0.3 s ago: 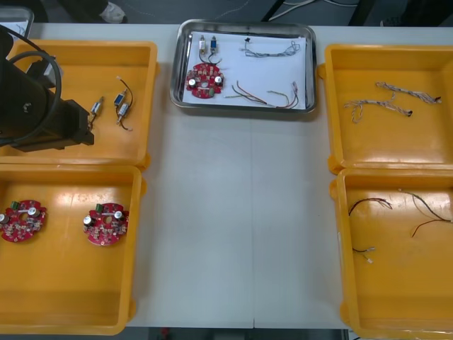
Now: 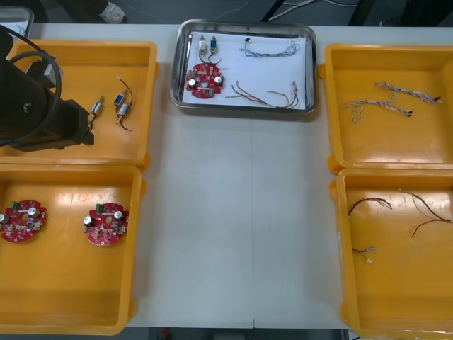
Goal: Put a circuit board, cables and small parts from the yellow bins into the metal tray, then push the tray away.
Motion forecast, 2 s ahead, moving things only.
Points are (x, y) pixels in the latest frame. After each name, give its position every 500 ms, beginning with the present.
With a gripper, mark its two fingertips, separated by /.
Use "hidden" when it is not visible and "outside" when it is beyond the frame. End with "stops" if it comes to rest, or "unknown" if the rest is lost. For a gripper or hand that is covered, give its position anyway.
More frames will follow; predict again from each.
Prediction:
robot's right gripper: outside outside (449, 183)/outside stops

